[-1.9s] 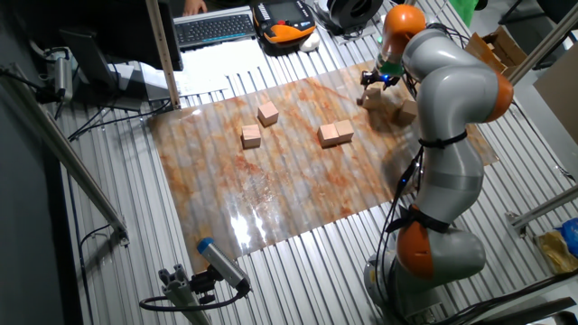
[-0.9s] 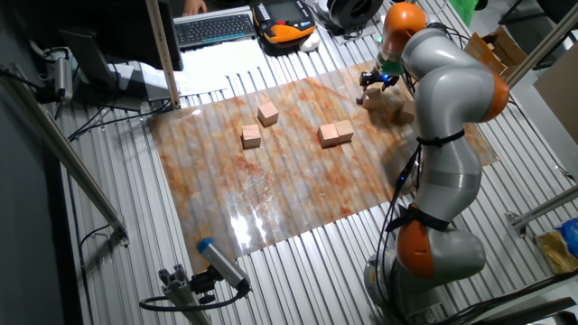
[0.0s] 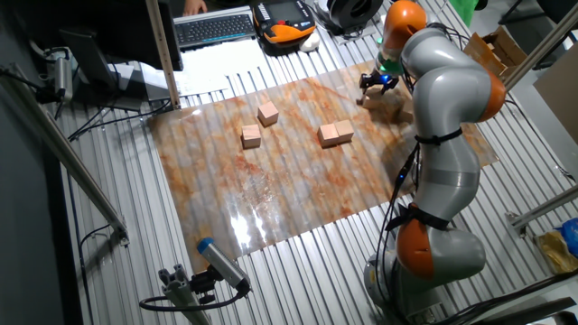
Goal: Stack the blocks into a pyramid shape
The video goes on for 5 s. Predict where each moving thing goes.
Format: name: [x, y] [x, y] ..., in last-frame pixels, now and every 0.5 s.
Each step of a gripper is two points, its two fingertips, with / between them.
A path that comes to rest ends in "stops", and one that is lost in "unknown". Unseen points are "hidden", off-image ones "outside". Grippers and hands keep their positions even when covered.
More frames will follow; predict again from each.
wooden cube block: [372, 97] [372, 97] [372, 98] [371, 101] [370, 104] [371, 107] [370, 109] [365, 110] stops
gripper: [363, 91]/[379, 92] [362, 92]/[378, 93] [363, 93]/[377, 94] [363, 94]/[377, 94] [362, 98]/[376, 98] [363, 103]/[377, 105] [366, 102]/[380, 106] [357, 104]/[371, 109] stops

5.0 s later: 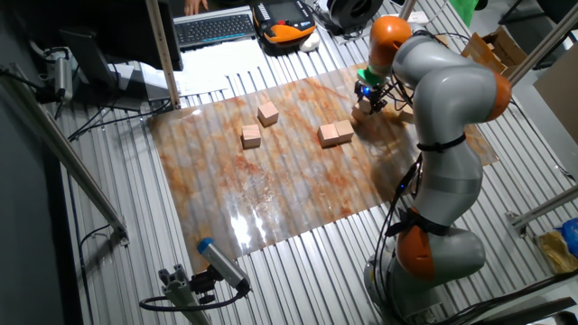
wooden cube block: [361, 111] [362, 110] [362, 111] [362, 110] [363, 111] [368, 114] [368, 116] [370, 118] [371, 121] [368, 124] [366, 126]
gripper: [359, 102]/[369, 111] [359, 102]/[369, 111] [359, 102]/[368, 112] [359, 102]/[369, 111] [360, 102]/[370, 112] [365, 105]/[374, 115] [367, 107]/[375, 118] [369, 110]/[375, 121] [369, 113]/[376, 124] [366, 116]/[372, 127] [364, 119]/[370, 131]

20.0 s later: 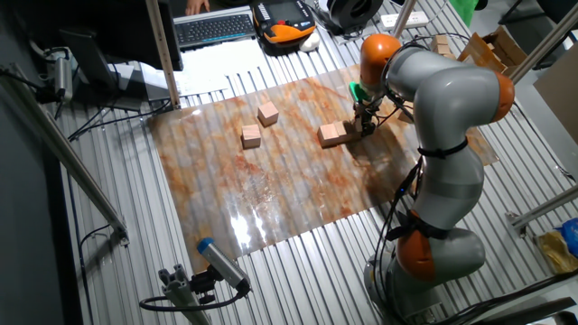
gripper: [355, 120]/[361, 134] [356, 117]/[362, 134] [357, 115]/[364, 133] [358, 115]/[365, 133] [362, 111]/[370, 128] [368, 113]/[374, 123] [372, 119]/[373, 120] [374, 120]/[374, 120] [381, 120]/[381, 120] stops

